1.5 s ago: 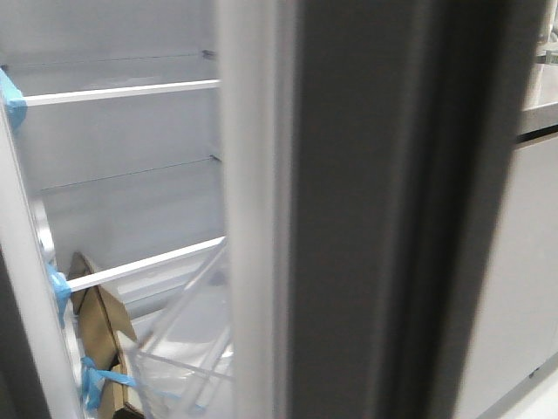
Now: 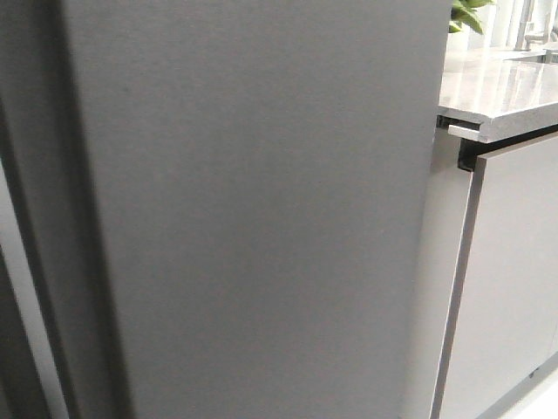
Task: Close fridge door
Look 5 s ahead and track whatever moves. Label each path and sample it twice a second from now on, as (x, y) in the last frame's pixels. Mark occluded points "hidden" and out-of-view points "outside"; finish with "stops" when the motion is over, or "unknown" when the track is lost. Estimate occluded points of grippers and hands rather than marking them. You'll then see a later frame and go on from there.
dark gray fridge door: (234, 203) (219, 203) (210, 203) stops

